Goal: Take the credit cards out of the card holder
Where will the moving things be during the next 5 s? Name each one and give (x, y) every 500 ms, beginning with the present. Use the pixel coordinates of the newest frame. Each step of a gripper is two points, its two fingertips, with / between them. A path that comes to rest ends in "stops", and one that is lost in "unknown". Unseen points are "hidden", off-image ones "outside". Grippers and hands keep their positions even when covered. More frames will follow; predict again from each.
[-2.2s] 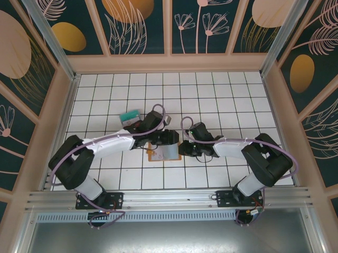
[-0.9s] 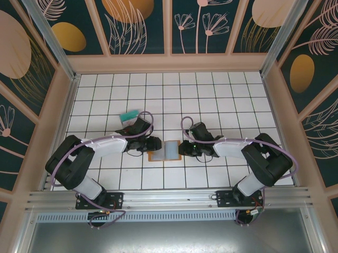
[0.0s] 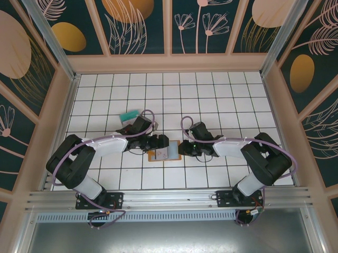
white card with pink pattern: (161, 150) (157, 151) (157, 151) (158, 151) (159, 151) (160, 151) (161, 151) (165, 150) (172, 145) (176, 134) (174, 126)
robot's left gripper: (158, 146)/(169, 144) (160, 143)/(169, 142) (151, 142)/(153, 142) (152, 147)/(154, 147) (154, 148)/(155, 148) (155, 148)/(156, 148) (155, 148)/(156, 148) (155, 147)/(155, 147) (153, 146)/(158, 145) (159, 129)/(165, 126) (166, 126)/(168, 123)
robot's right gripper: (178, 149)/(180, 149) (179, 148)/(182, 148) (174, 139)/(176, 139) (167, 144)/(169, 144) (165, 146)/(167, 146) (164, 146)/(166, 147) (164, 147)/(164, 147) (169, 145)/(170, 145) (175, 140)/(175, 140) (182, 127)/(183, 127) (180, 123)/(180, 123)

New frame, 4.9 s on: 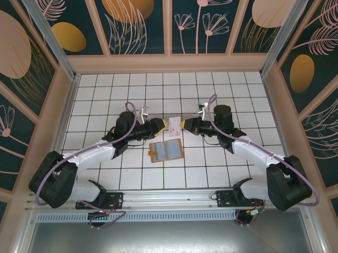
white card with pink pattern: (175, 126) (173, 125) (172, 125) (163, 122) hidden hidden hidden hidden hidden hidden hidden
robot's left gripper: (165, 127)/(168, 124) (167, 125)/(169, 122) (169, 122)/(169, 122) (164, 117)/(164, 117) (143, 115)/(144, 115) (134, 115)/(134, 116) (136, 118)/(136, 118) (136, 121)/(136, 122) (131, 112)/(136, 120) (129, 92)/(143, 102) (135, 116)/(144, 116)
robot's right gripper: (181, 122)/(181, 122) (180, 121)/(180, 121) (178, 121)/(179, 121) (177, 123)/(183, 125) (178, 124)/(186, 126) (179, 123)/(186, 125) (181, 122)/(188, 124) (181, 122)/(189, 124) (181, 122)/(189, 124) (180, 128)/(189, 129) (179, 143)/(183, 143)

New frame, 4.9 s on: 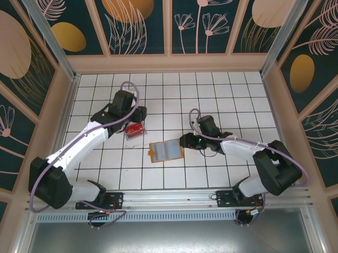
robot's left gripper: (133, 109)/(144, 110) (146, 139)/(152, 138) (151, 147)/(157, 145) (153, 149)/(159, 148) (158, 149)/(165, 147) (152, 146)/(160, 145) (152, 148)/(159, 147) (152, 149)/(159, 147) (156, 148)/(165, 146) (161, 144)/(169, 143) (168, 141)/(173, 140)
robot's right gripper: (179, 141)/(184, 141) (179, 148)/(181, 148) stops

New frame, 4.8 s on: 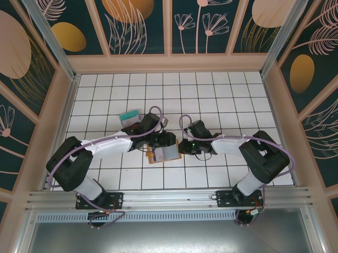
robot's left gripper: (171, 142)/(177, 141) (154, 139)/(157, 138) (150, 150)/(152, 149) (153, 151)/(155, 150) (154, 150)/(156, 150) (155, 150)/(155, 150) stops
robot's right gripper: (178, 148)/(180, 148) (176, 141)/(178, 141) (161, 144)/(163, 144) (161, 147)/(163, 147) (161, 148)/(163, 148) (162, 149)/(162, 149) (166, 148)/(166, 148) (165, 148)/(166, 148) (161, 147)/(163, 147) stops

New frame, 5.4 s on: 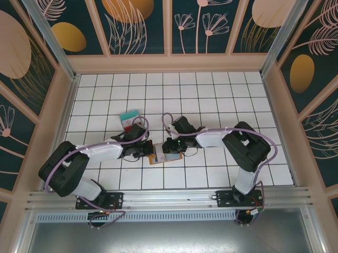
white card with black stripe: (159, 152) (159, 153) (159, 153) (159, 153) (159, 153) (160, 153) (163, 150) (170, 145) (175, 140) (174, 135) (172, 130)
robot's left gripper: (153, 151)/(154, 151) (153, 151)/(154, 151) (153, 151)/(154, 151) (153, 151)/(153, 151) (153, 151)/(153, 151) (153, 151)/(154, 151) (153, 150)/(153, 150) (153, 150)/(153, 150) (156, 139)/(162, 137) (164, 130)/(166, 127) (166, 128)/(167, 127)
robot's right gripper: (162, 150)/(163, 150) (163, 150)/(163, 150) (167, 150)/(167, 150) (163, 149)/(165, 148) (162, 150)/(164, 150) (162, 150)/(162, 150) (167, 150)/(167, 150) (176, 143)/(176, 143) (180, 134)/(180, 134) (178, 128)/(178, 128) (176, 127)/(177, 127)

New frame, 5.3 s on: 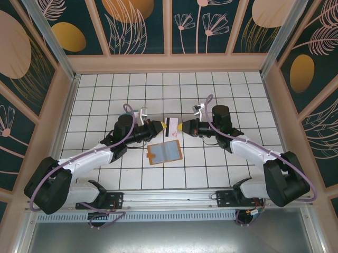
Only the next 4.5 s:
robot's left gripper: (166, 126)/(167, 126) (167, 123)/(167, 123) (159, 114)/(159, 114) (142, 119)/(142, 120) (134, 116)/(134, 116) (135, 117)/(135, 117) (135, 121)/(135, 121) (131, 114)/(135, 121) stops
robot's right gripper: (177, 125)/(177, 125) (176, 125)/(178, 125) (178, 123)/(184, 124) (181, 122)/(188, 122) (181, 122)/(188, 123) (183, 122)/(190, 123) stops

